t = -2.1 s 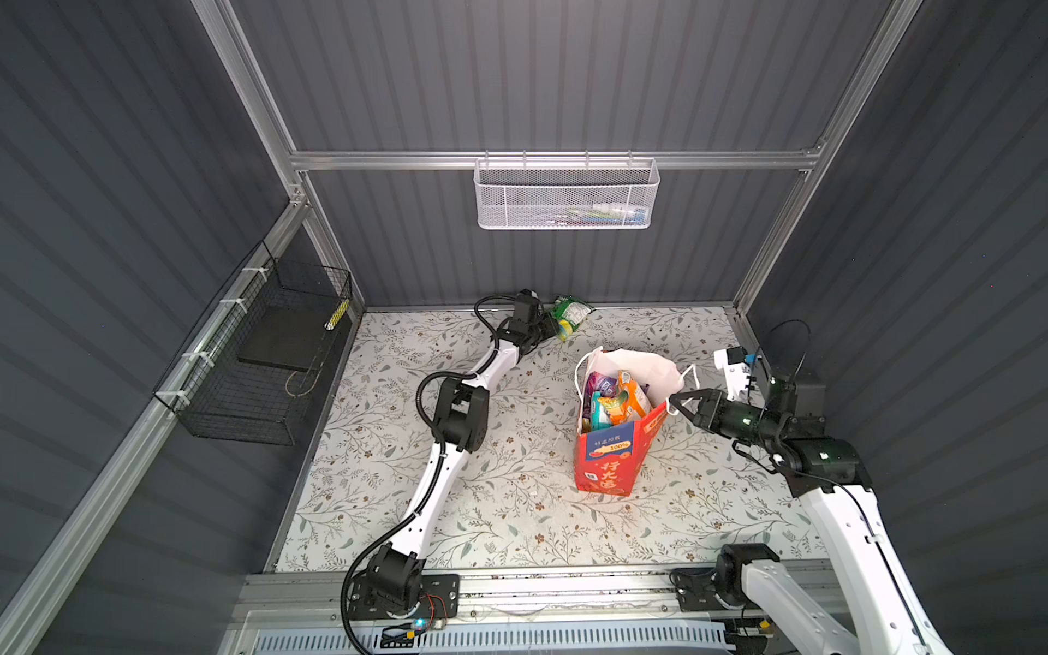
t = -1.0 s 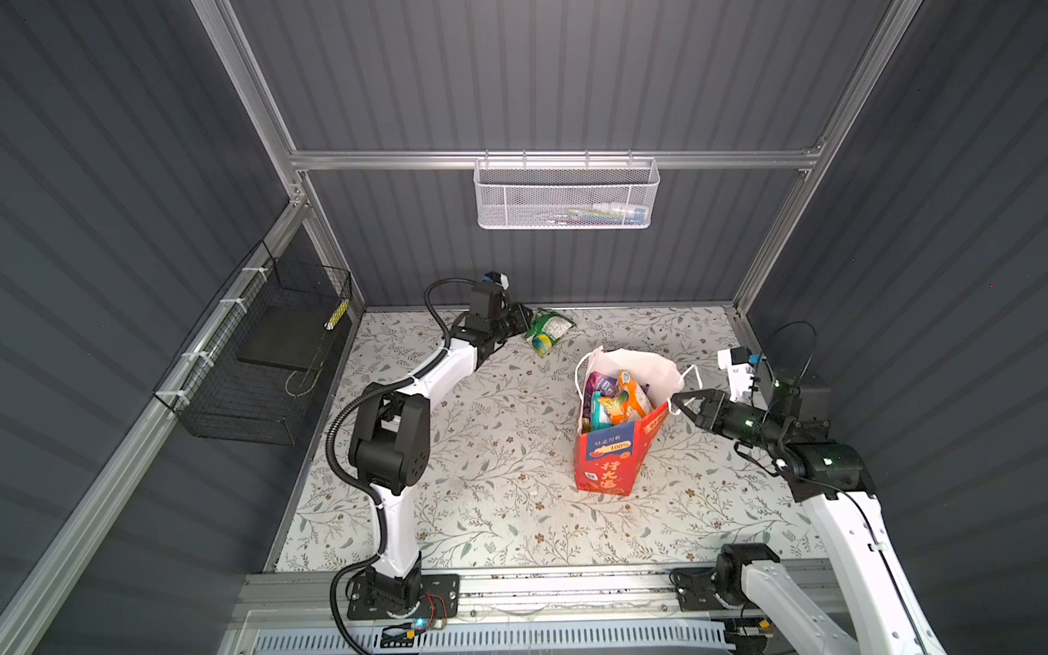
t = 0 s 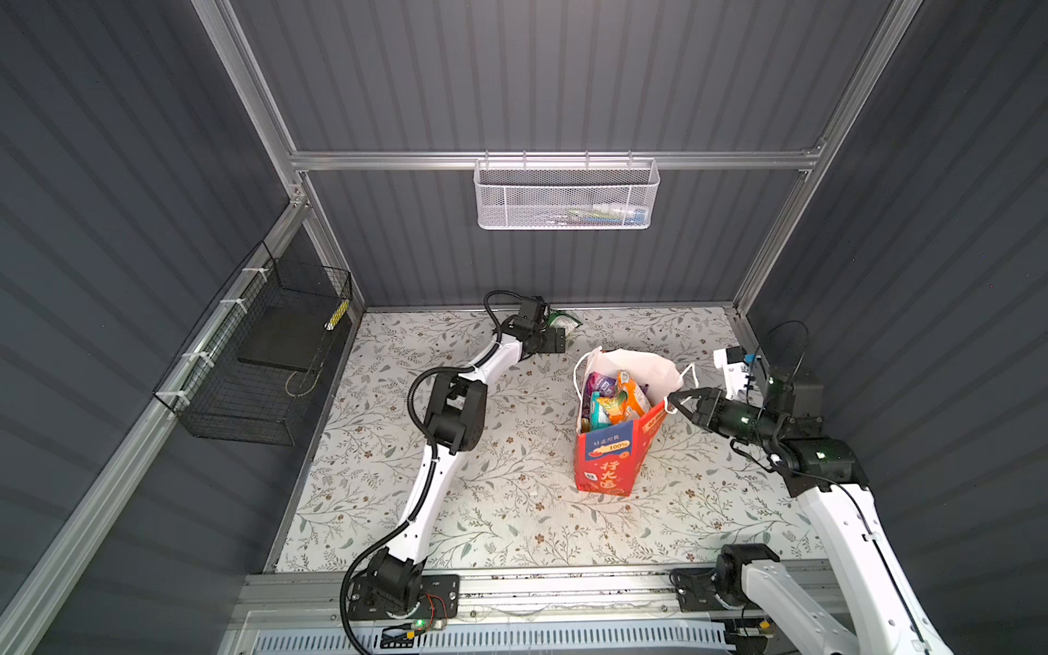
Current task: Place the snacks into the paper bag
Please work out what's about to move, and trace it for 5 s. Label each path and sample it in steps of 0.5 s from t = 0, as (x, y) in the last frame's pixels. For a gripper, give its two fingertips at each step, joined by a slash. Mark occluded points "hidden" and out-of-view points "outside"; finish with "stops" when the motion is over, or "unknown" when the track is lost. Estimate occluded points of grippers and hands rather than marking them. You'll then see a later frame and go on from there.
green snack packet: (560, 324) (559, 322) (547, 331) (520, 343) (491, 342) (498, 318) (581, 334) (655, 349) (662, 329) (665, 346) (611, 383)
robot's left gripper: (533, 342)/(564, 341) (535, 342)/(549, 342) (531, 350)/(532, 350) (513, 338)/(514, 337) (483, 336)/(484, 336) (481, 308)/(482, 308) (576, 313)/(577, 313) (664, 362)/(665, 363) (654, 319)/(655, 320) (668, 339)/(669, 340) (634, 347)/(635, 348)

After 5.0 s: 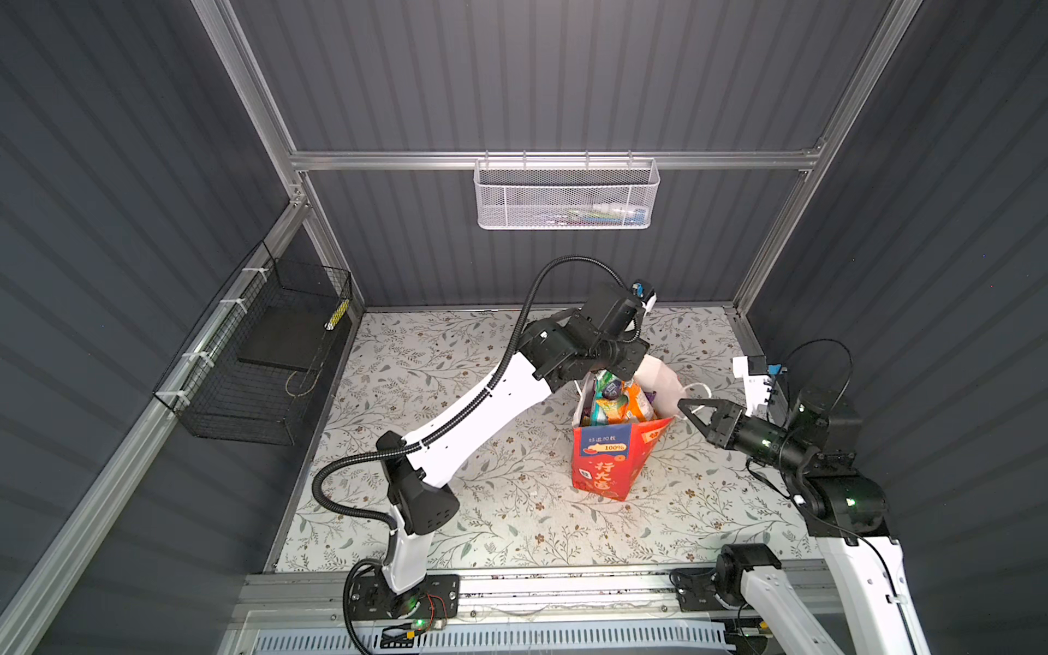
green snack packet: (611, 383) (615, 395) (619, 408) (616, 408) (615, 409) (615, 412) (617, 411) (616, 413) (616, 418) (616, 409) (622, 404)
robot's left gripper: (634, 347)/(635, 348) (649, 380)/(650, 381) (652, 390)/(669, 404) (651, 372)/(675, 391) (636, 378)/(644, 384) (641, 402)/(653, 411) (614, 359)/(635, 373) (613, 384)/(633, 400) (623, 395)/(646, 416) (626, 355)/(667, 387) (567, 327)/(610, 350)

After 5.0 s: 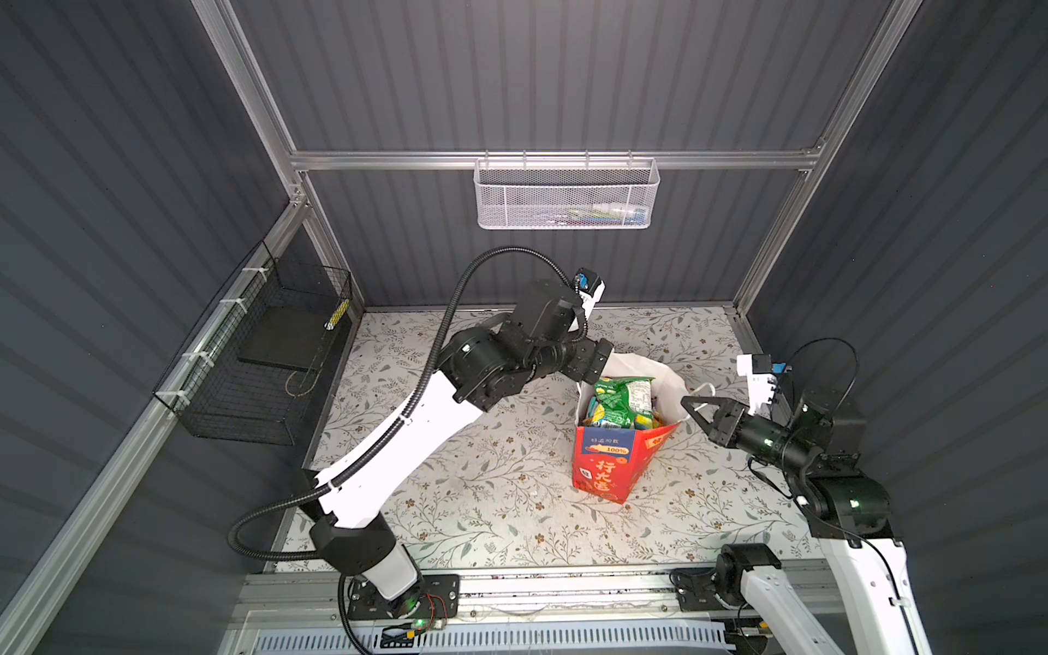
green snack packet: (622, 404) (619, 385) (616, 365) (606, 353) (586, 352) (578, 380) (562, 365) stops
red paper bag: (621, 426) (613, 414) (605, 403) (595, 393) (581, 385) (581, 403) (563, 378) (560, 386) stops
robot's left gripper: (567, 327)/(610, 350) (576, 346)/(590, 353) (620, 345)/(620, 345) (560, 311)/(561, 312) (545, 308)/(546, 308) (547, 333)/(548, 334) (547, 328)/(547, 328) (536, 323)/(547, 323) (503, 316)/(551, 319) (461, 326)/(512, 327) (425, 404)/(472, 397)
robot's right gripper: (682, 399)/(682, 399) (681, 399)/(682, 399) (635, 364)/(635, 365) (632, 315)/(632, 315) (616, 312)/(616, 312) (605, 335)/(605, 335) (603, 334)/(604, 334) (602, 339)/(605, 341) (607, 330)/(622, 340) (642, 334)/(667, 342) (685, 388)/(725, 399)

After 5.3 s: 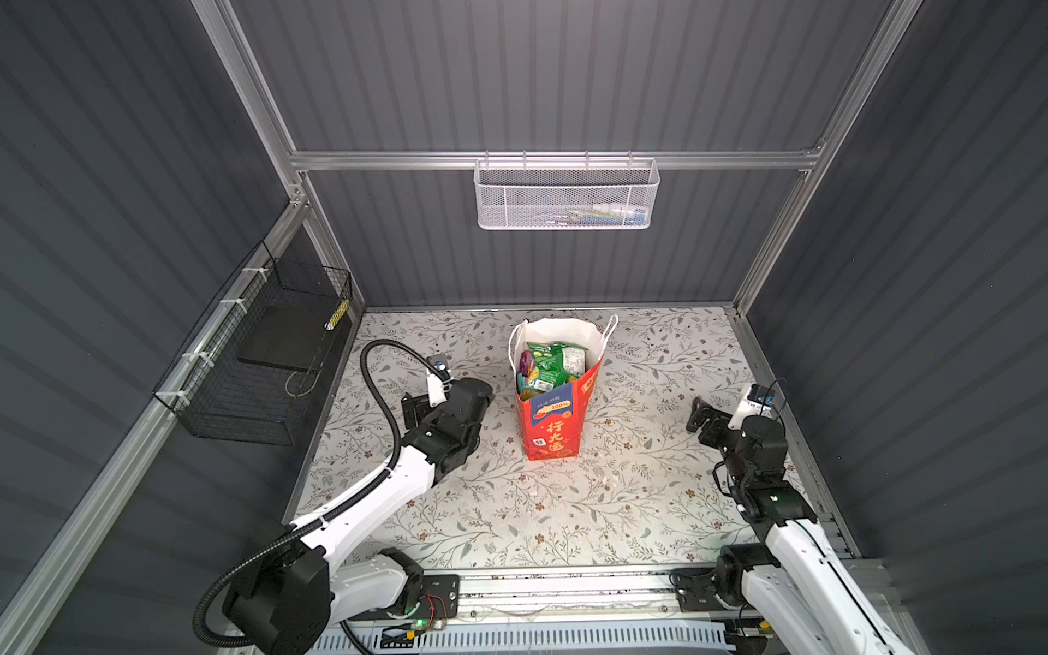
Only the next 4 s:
robot's left gripper: (407, 395)/(451, 383) (385, 412)/(426, 401) (392, 409)/(431, 400) stops
robot's right gripper: (698, 397)/(737, 411) (702, 395)/(741, 410) (698, 386)/(739, 397) (694, 382)/(735, 392) (690, 383)/(729, 389) stops

